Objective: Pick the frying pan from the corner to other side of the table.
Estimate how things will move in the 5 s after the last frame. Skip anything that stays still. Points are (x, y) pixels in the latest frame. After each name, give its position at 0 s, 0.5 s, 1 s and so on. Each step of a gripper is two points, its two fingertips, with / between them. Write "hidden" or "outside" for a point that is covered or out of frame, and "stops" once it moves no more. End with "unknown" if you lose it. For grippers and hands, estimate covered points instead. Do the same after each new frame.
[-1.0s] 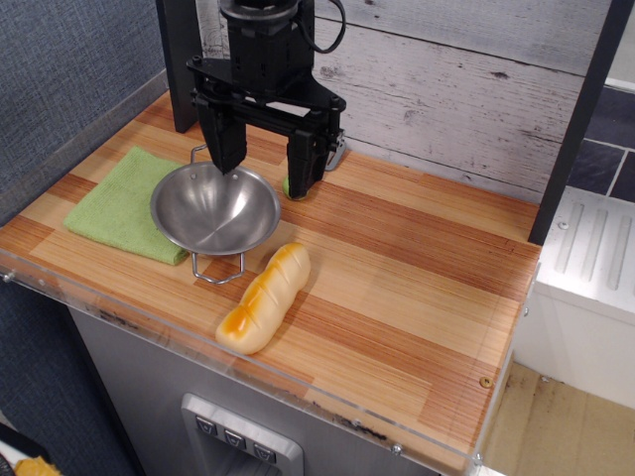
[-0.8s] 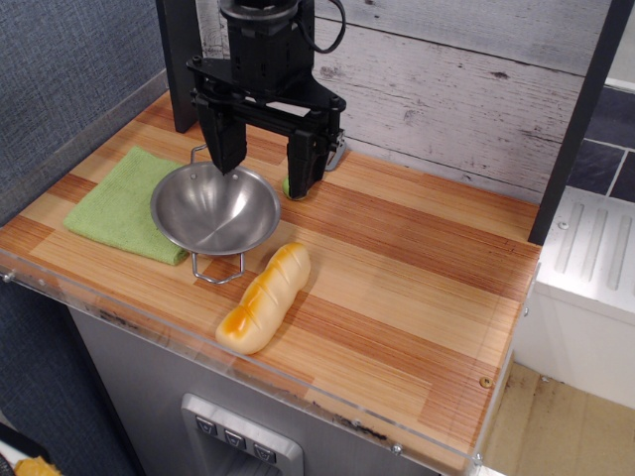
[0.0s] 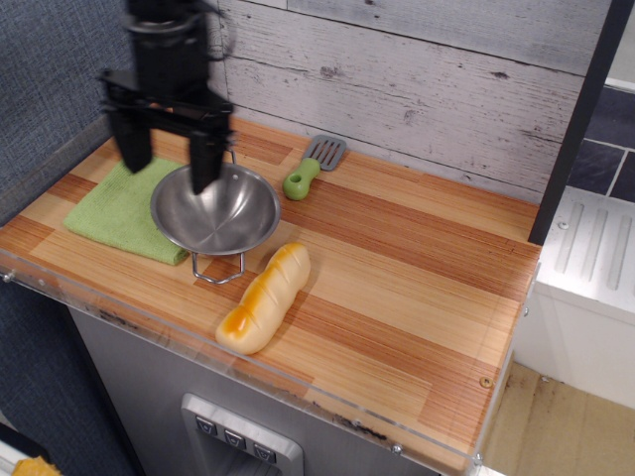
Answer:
steel two-handled frying pan: (215, 209) (216, 210) (217, 211) (235, 218) (228, 224) (272, 189) (424, 254) (369, 308) (359, 326) (364, 319) (368, 312)
black robot gripper: (137, 172)/(200, 192) (133, 190)/(193, 209) (153, 208)/(212, 227) (168, 215)/(193, 222) (162, 216)/(174, 219) (202, 169)/(216, 174) (348, 222)/(362, 227) (301, 276)/(314, 281) (290, 298)/(303, 303) (290, 301)/(303, 306) (291, 304)/(304, 309)

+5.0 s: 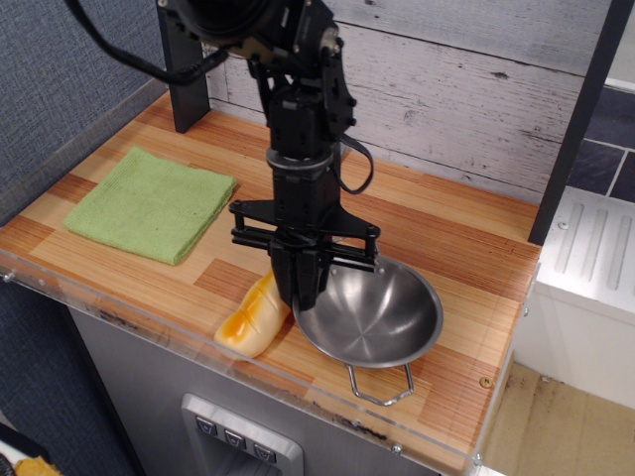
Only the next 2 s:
black robot gripper: (291, 304)/(304, 309) (293, 304)/(309, 309) (296, 250)/(351, 261) (275, 169)/(350, 183) (243, 115)/(316, 134)

